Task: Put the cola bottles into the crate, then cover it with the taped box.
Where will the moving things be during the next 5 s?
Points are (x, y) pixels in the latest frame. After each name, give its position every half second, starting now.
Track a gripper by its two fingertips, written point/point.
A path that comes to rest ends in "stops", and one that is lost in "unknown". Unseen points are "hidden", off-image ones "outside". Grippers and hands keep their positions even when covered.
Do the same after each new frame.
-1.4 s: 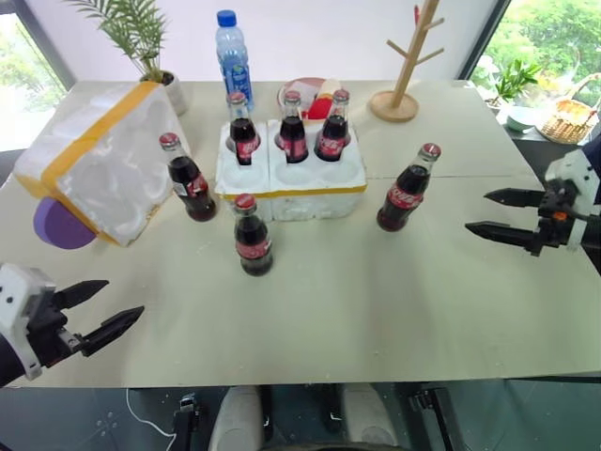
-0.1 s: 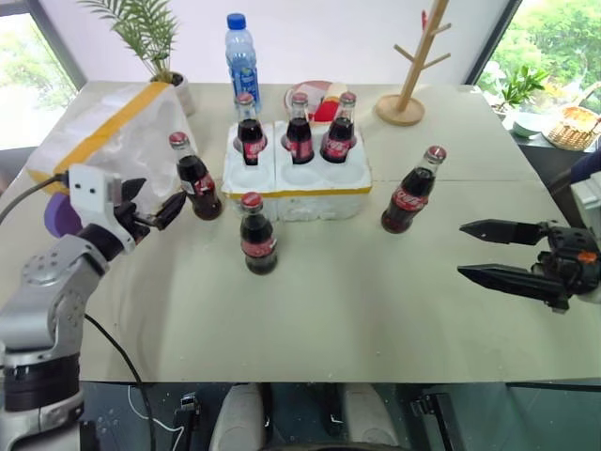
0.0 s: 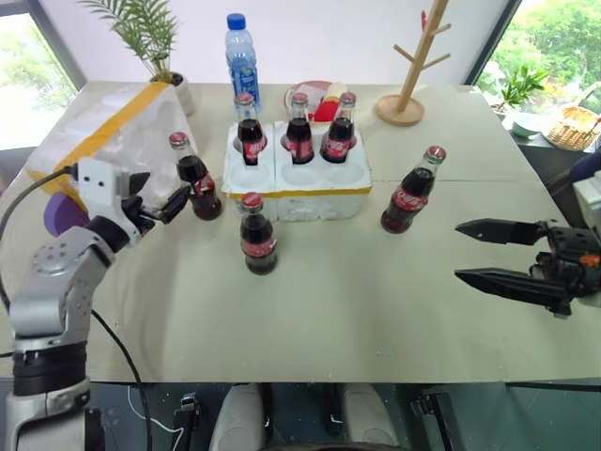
glass cola bottle: (198, 180) (193, 185) (187, 190) (186, 145) (226, 119) (250, 151) (249, 160) (246, 160) (238, 161) stops
glass cola bottle: (258, 237) (258, 237) (258, 237) (262, 236) (266, 235) (261, 236) (258, 237) (256, 237) (255, 219) (284, 130) (286, 140)
white foam box with yellow tape: (115, 161) (113, 160) (112, 159) (120, 156) (126, 154) (118, 157) (113, 159) (110, 160) (102, 163) stops
left gripper: (151, 173)/(191, 186) (160, 178)/(198, 192) (169, 182)/(206, 198) (183, 141)/(218, 159) (228, 120)/(257, 137) (245, 138)/(268, 163) (204, 174)/(219, 212) (181, 209)/(190, 254) (181, 210)/(193, 254) (188, 186)/(204, 230) (195, 180)/(212, 221)
right gripper: (454, 228)/(454, 272) (444, 224)/(442, 270) (433, 220)/(430, 268) (423, 217)/(419, 266) (418, 217)/(409, 264) (402, 212)/(393, 257) (342, 208)/(332, 249) (282, 215)/(267, 251) (256, 204)/(239, 235) (277, 136)/(258, 157) (284, 145)/(265, 164)

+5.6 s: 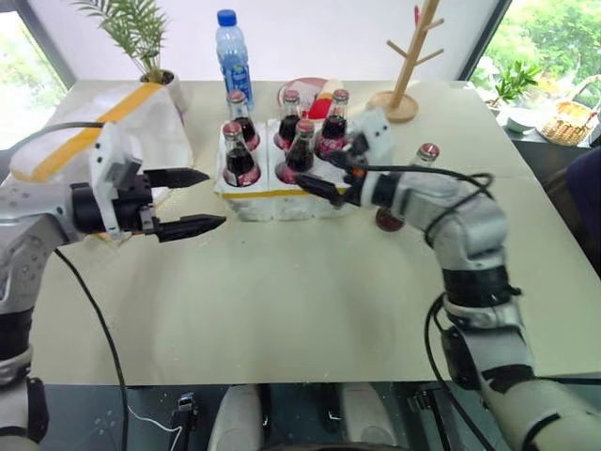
glass cola bottle: (298, 158) (295, 158) (291, 158) (288, 158) (288, 158) (286, 158) (284, 158) (296, 157) stops
glass cola bottle: (405, 192) (403, 191) (404, 178) (407, 113) (370, 111) (348, 135) (330, 155) (342, 155) stops
white foam box with yellow tape: (103, 163) (102, 163) (101, 163) (97, 165) (98, 164) (97, 165) (95, 166) (107, 161) (104, 160) (105, 155) (114, 120)
left gripper: (210, 177)/(226, 218) (238, 173)/(250, 216) (255, 172)/(264, 216) (251, 171)/(262, 215) (222, 170)/(236, 215) (154, 171)/(173, 216) (66, 184)/(92, 227) (0, 199)/(14, 235) (54, 199)/(77, 222) (62, 200)/(79, 215) (62, 159)/(75, 172)
right gripper: (322, 153)/(292, 178) (392, 180)/(358, 197) (429, 178)/(391, 186) (408, 113)/(375, 124) (382, 103)/(354, 119) (404, 110)/(375, 134) (419, 117)/(392, 149) (378, 119)/(362, 161) (365, 146)/(349, 188) (369, 143)/(351, 186) (384, 151)/(367, 192)

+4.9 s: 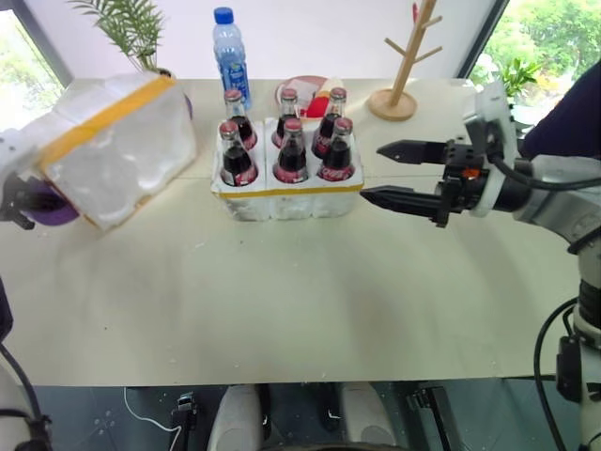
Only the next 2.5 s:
glass cola bottle: (237, 160) (245, 159) stops
white foam box with yellow tape: (106, 148) (146, 5) (265, 68) (286, 66) (292, 91) (298, 113)
left gripper: (57, 190)/(71, 203) (83, 36)/(90, 49) (155, 75)/(163, 86) (174, 78)/(182, 89) (189, 82)/(195, 93) (198, 84)/(204, 96)
right gripper: (376, 150)/(359, 193) (420, 156)/(399, 191) (434, 161)/(409, 190) (431, 159)/(405, 187) (428, 159)/(402, 189) (424, 160)/(400, 190)

